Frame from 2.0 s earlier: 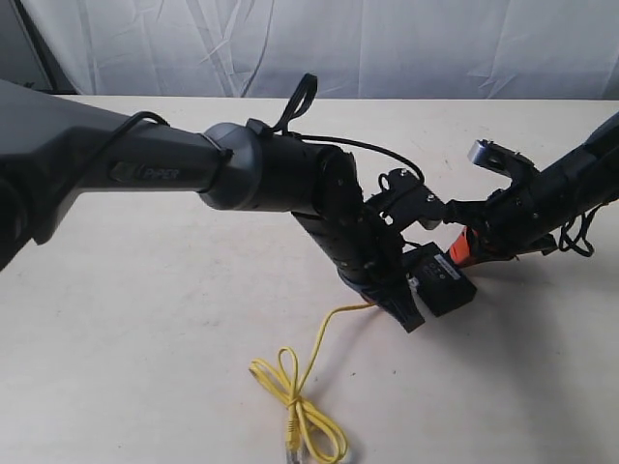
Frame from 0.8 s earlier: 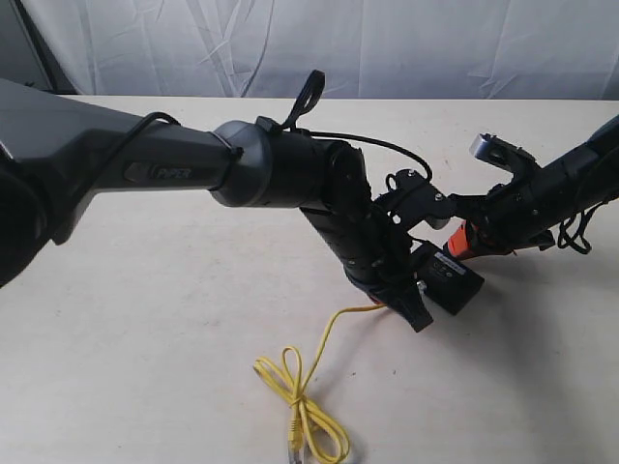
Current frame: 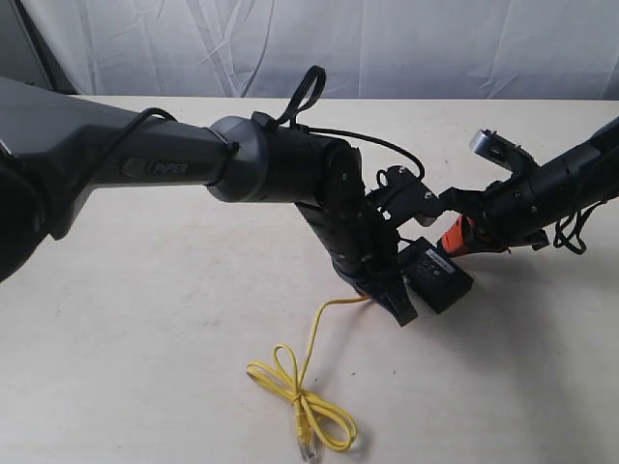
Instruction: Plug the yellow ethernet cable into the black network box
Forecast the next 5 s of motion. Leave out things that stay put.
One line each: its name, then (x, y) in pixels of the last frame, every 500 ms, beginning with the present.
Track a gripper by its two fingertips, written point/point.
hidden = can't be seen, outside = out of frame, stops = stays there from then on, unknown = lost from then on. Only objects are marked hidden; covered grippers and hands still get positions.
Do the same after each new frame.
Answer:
black network box: (434, 276) (428, 276) (428, 275) (435, 275) (438, 275) (438, 274) (436, 274) (435, 275) (424, 275) (418, 278) (417, 279)
robot's left gripper: (390, 292)/(395, 300) (390, 292)/(395, 300) (384, 281)/(389, 289) (397, 288)/(402, 296) (396, 289)/(402, 297) (393, 289)/(398, 297) (391, 287)/(396, 294) (392, 286)/(398, 293) (379, 279)/(385, 286) (374, 283)/(378, 290) (371, 290)/(375, 298)

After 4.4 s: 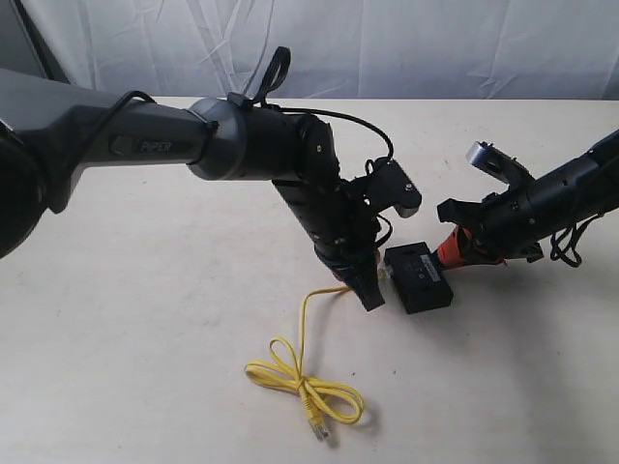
yellow ethernet cable: (305, 366) (296, 375) (288, 383) (280, 392) (276, 398) (277, 398) (275, 397) (268, 396) (266, 391) (274, 382) (278, 375)
robot's left gripper: (374, 282)/(377, 289) (372, 291)/(375, 298) (354, 281)/(358, 288) (339, 304)/(343, 313) (319, 263)/(341, 302) (325, 288)/(351, 329) (339, 292)/(349, 309) (339, 291)/(344, 302) (357, 291)/(362, 301) (366, 292)/(372, 302) (368, 288)/(374, 298)

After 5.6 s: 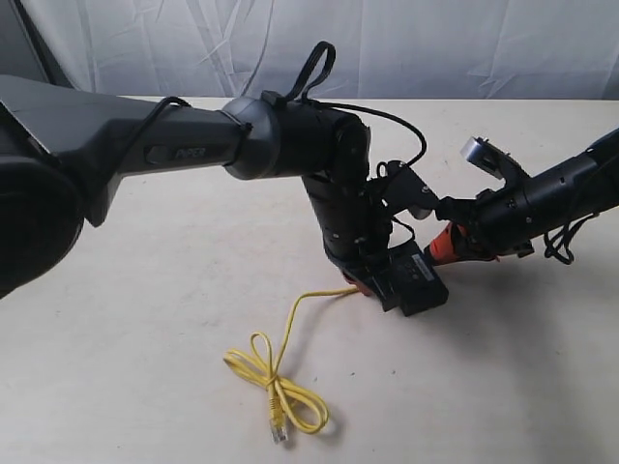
black network box: (413, 278) (412, 278) (405, 272) stops
robot's left gripper: (372, 282)/(377, 292) (374, 284)/(380, 294) (366, 276)/(371, 286) (365, 274)/(371, 283) (364, 272)/(373, 287) (344, 221)/(375, 263) (253, 183)/(253, 183) (148, 134)/(148, 134) (30, 100)/(31, 100) outside outside
robot's right gripper: (421, 259)/(421, 259) (417, 257)/(417, 257) (418, 262)/(418, 262) (422, 253)/(422, 253) (448, 218)/(448, 218) (458, 187)/(458, 187) (545, 181)/(545, 181) outside outside outside outside

